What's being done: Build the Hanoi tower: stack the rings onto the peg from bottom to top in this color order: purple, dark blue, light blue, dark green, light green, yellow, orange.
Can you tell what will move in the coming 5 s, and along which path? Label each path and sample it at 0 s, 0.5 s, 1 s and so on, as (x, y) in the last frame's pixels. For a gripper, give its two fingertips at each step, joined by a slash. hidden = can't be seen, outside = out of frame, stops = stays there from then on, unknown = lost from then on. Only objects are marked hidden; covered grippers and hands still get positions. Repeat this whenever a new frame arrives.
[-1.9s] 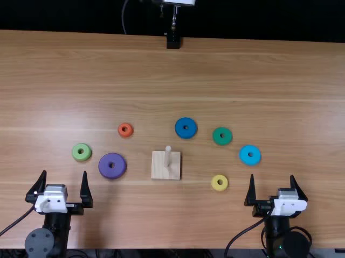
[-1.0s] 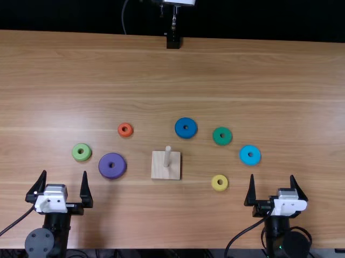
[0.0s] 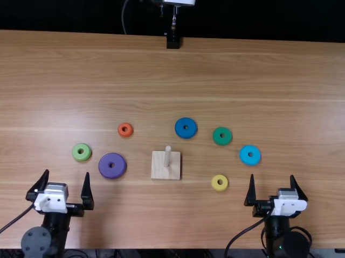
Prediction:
purple ring: (112, 166) (112, 166) (112, 166) (112, 166) hidden hidden hidden (116, 159) hidden (147, 132) (160, 140)
left gripper: (47, 169)/(88, 172) (39, 143)/(84, 147) (61, 144)/(105, 147) (90, 149)/(130, 159) (95, 153)/(130, 163) (98, 157)/(127, 167) (101, 160)/(125, 170) (103, 154)/(128, 165) (109, 139)/(134, 151) (129, 128)/(155, 141) (148, 133)/(173, 148)

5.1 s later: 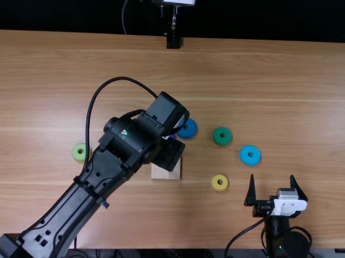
purple ring: (162, 141) (167, 144) (169, 146) (169, 148) (166, 164) stops
left gripper: (150, 134)/(175, 149) (155, 136)/(180, 152) (156, 139)/(181, 154) (156, 139)/(181, 155) (148, 130)/(183, 149) (114, 88)/(162, 97) (85, 122)/(129, 127) (56, 155)/(97, 156) (47, 167)/(86, 167) (47, 169)/(87, 169) (48, 170)/(88, 171)

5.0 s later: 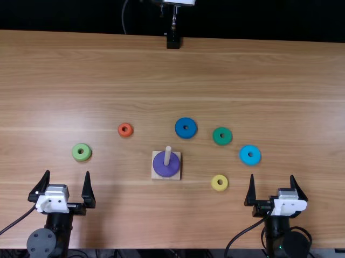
right gripper: (252, 174)/(292, 175) (257, 173)/(299, 174) (262, 168)/(306, 169) (260, 137)/(306, 135) (220, 110)/(261, 97) (190, 112)/(229, 100) (180, 117)/(217, 105) (175, 123)/(210, 110) (174, 129)/(207, 116) (174, 131)/(206, 117) (173, 132)/(205, 119)

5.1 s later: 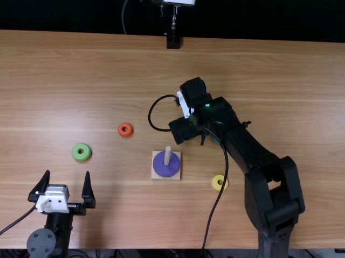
dark blue ring: hidden hidden hidden hidden hidden hidden (174, 123) (167, 134) (167, 141) (169, 146) (169, 146)
right gripper: (173, 133)/(205, 119) (169, 136)/(199, 122) (176, 132)/(196, 123) (176, 133)/(196, 123) (173, 129)/(193, 119) (169, 126)/(190, 115) (163, 129)/(185, 117) (157, 141)/(178, 128) (157, 148)/(177, 135) (158, 153)/(179, 140) (158, 153)/(179, 140)

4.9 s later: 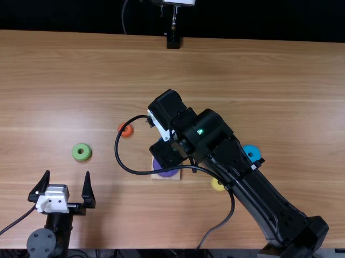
dark blue ring: (169, 146) (169, 146) (167, 147) (167, 148) (167, 153) (165, 164) stops
right gripper: (158, 153)/(179, 140) (158, 153)/(179, 140) (157, 154)/(177, 141) (157, 155)/(177, 142) (156, 157)/(179, 142) (153, 159)/(186, 138) (187, 143)/(222, 130) (220, 127)/(258, 122) (239, 126)/(279, 126) (236, 148)/(274, 148) (236, 153)/(274, 153)

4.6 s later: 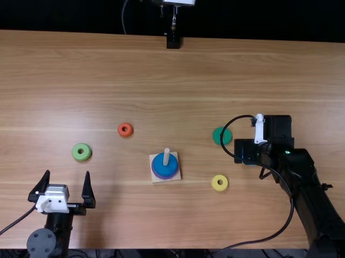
right gripper: (236, 153)/(273, 153) (236, 153)/(274, 153) (237, 153)/(275, 153) (237, 152)/(275, 152) (238, 150)/(275, 150) (237, 150)/(275, 150) (236, 152)/(272, 152) (234, 155)/(269, 154) (234, 155)/(267, 155) (239, 155)/(261, 154) (237, 154)/(259, 151)

